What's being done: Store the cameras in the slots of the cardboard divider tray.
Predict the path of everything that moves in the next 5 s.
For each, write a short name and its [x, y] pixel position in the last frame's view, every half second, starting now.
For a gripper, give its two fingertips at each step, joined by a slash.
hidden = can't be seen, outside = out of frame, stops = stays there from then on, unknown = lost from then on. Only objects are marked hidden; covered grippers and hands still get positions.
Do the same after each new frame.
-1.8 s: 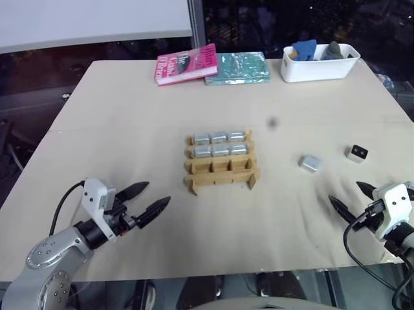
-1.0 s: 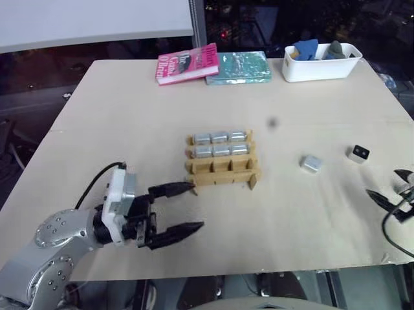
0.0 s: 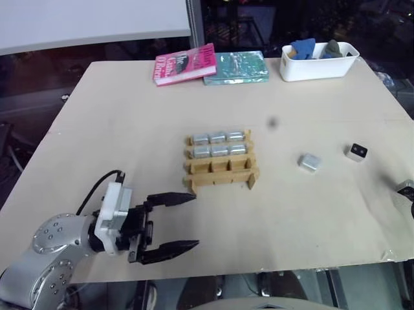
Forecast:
small silver and black camera: [406, 189] [390, 179] [316, 169] [260, 166] [239, 163] [214, 156] [198, 160] [193, 160] [197, 165] [197, 168] [197, 168]
left gripper: [197, 196]/[199, 242] [192, 176]/[202, 214] [209, 154]/[221, 189] [231, 144]/[239, 181] [200, 164]/[211, 200] [148, 197]/[163, 229] [141, 196]/[157, 228] [137, 189]/[156, 219] [141, 184]/[160, 212] [144, 184]/[162, 212] [175, 175]/[189, 209]
right gripper: [397, 192]/[412, 183] [378, 181]/[392, 173] [303, 173]/[317, 161] [247, 172]/[262, 157] [227, 169]/[241, 155] [204, 162]/[217, 149] [188, 166]/[201, 152] [184, 166]/[196, 152] [188, 171]/[199, 158] [195, 172]/[199, 142] [299, 150]/[320, 130]

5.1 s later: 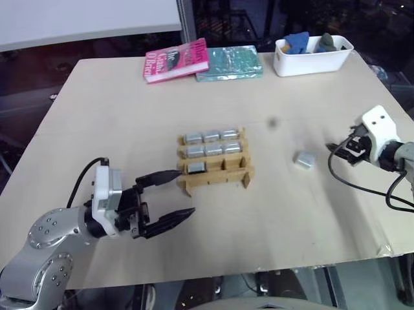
small silver and black camera: [353, 149] [353, 149] [352, 148] [352, 148] [289, 143] [261, 143] [256, 139] [235, 130] [223, 137] [221, 150] [220, 161]
left gripper: [182, 172]/[195, 209] [187, 174]/[198, 210] [185, 176]/[197, 212] [183, 176]/[196, 211] [205, 144]/[221, 162] [241, 136]/[250, 141] [248, 135]/[254, 135] [229, 125]/[234, 128] [218, 129]/[222, 136] [218, 141]/[221, 150] [217, 152]/[220, 161]
right gripper: [325, 145]/[351, 128] [334, 144]/[358, 136] [339, 147]/[364, 142] [343, 148]/[361, 143] [283, 154]/[297, 134] [256, 157]/[265, 132] [250, 152]/[259, 127] [270, 159]/[290, 130] [288, 179]/[309, 148] [290, 186]/[311, 153] [292, 191]/[312, 158]

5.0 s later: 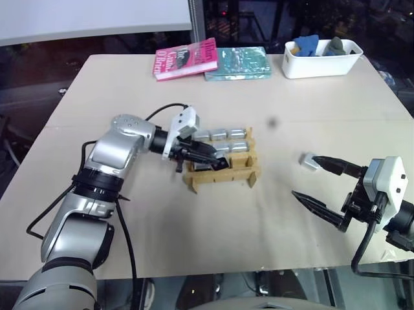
small silver camera: [311, 161] [310, 161] [309, 160] [309, 160] [310, 161] [293, 157] [272, 153] [260, 154] [255, 157] [246, 159] [237, 161]
left gripper: [217, 152]/[220, 161] [214, 146]/[221, 164] [210, 140]/[222, 167] [202, 149]/[216, 175] [199, 149]/[215, 175] [219, 148]/[231, 165] [244, 145]/[252, 152] [253, 146]/[260, 149] [251, 147]/[257, 150] [245, 148]/[250, 156] [239, 149]/[242, 161]
right gripper: [292, 191]/[312, 158] [297, 178]/[318, 156] [302, 164]/[324, 155] [300, 161]/[322, 155] [298, 161]/[321, 156] [282, 162]/[301, 150] [263, 164]/[277, 143] [249, 170]/[265, 137] [250, 172]/[270, 134] [278, 183]/[302, 150] [306, 194]/[334, 165]

